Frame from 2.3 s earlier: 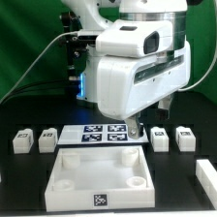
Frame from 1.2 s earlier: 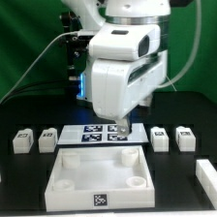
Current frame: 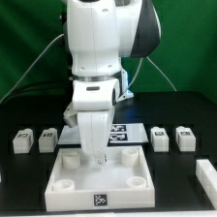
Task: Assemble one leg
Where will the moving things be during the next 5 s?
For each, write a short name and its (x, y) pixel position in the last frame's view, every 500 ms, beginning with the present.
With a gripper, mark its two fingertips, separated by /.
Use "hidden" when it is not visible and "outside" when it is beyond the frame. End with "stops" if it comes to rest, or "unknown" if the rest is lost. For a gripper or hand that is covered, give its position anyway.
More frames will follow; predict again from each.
white square tabletop: (100, 178) (96, 178) (97, 179) (119, 183) (142, 187) (159, 190) stops
gripper: (101, 163)/(104, 147) (102, 158)/(103, 152) (102, 155)/(102, 154) (104, 155)/(105, 154) (144, 161)/(144, 159) (153, 166)/(152, 164) (153, 169)/(151, 162) (154, 175)/(149, 157) (153, 175)/(149, 157) (157, 160)/(158, 144) (172, 140)/(192, 128)

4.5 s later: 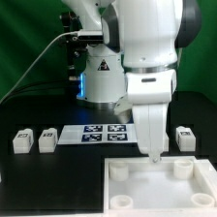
white table leg with tags: (185, 139) (185, 139) (185, 139) (185, 139) (185, 139) (185, 139) (185, 139) (188, 138) (190, 138) (190, 138) (188, 121)
gripper: (157, 160)/(158, 144) (172, 140)/(192, 128) (175, 136)/(207, 129) (173, 133)/(205, 127) (179, 133)/(211, 129) (178, 136)/(209, 131) (178, 139)/(208, 135) (184, 140)/(202, 138) (186, 140)/(200, 138) (186, 139)/(200, 138) (185, 108)/(200, 105)

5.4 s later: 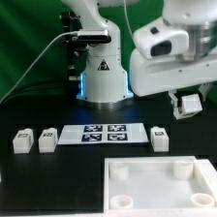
white table leg with tags: (187, 107) (186, 106) (187, 112) (194, 145) (199, 161) (202, 165) (205, 169) (206, 172) (206, 174) (205, 175) (200, 174)
gripper: (181, 105)/(196, 102) (187, 88)/(206, 84) (174, 94)/(194, 92) (187, 131)/(206, 128) (182, 141)/(202, 137) (191, 151)/(210, 146) (194, 159)/(213, 154) (195, 166)/(214, 161) (196, 165)/(215, 161) (194, 165)/(213, 161) (186, 169)/outside

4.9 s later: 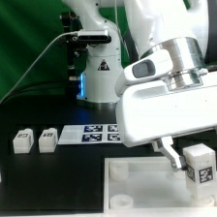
white table leg with tags: (200, 174) (200, 174) (200, 174) (200, 174) (200, 174) (200, 174) (200, 174) (201, 174) (201, 175) (201, 176) (204, 177)
gripper: (187, 169)/outside (182, 170)/outside (182, 170)/outside (182, 162)/outside (182, 168)/outside (186, 166)/outside (184, 176)/outside (191, 174)/(215, 163) (191, 174)/(214, 172) (193, 170)/(212, 177) (204, 166)/(214, 176)

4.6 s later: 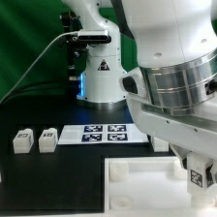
white table leg with tags: (201, 177) (205, 177) (208, 177) (208, 177) (207, 177) (204, 177) (201, 177) (205, 176) (203, 177) (201, 177) (200, 177)
gripper: (194, 170)/(211, 178) (202, 166)/(215, 178) (192, 161)/outside (193, 168)/outside (187, 181)/outside (193, 178)/(215, 174) (190, 174)/(210, 177) (204, 170)/(215, 178) (195, 168)/outside (190, 164)/outside (171, 179)/(215, 165)

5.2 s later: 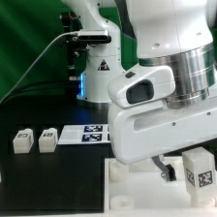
white table leg with tags: (200, 177) (199, 177) (200, 177) (205, 176) (203, 178) (203, 178) (203, 178) (202, 178) (203, 179) (204, 179) (204, 179)
gripper: (173, 179)/outside (186, 174)/(208, 170) (189, 170)/(207, 173) (206, 166)/(215, 173) (193, 164)/outside (186, 168)/outside (183, 173)/outside (189, 169)/(212, 170) (198, 163)/(210, 171) (197, 158)/outside (182, 164)/outside

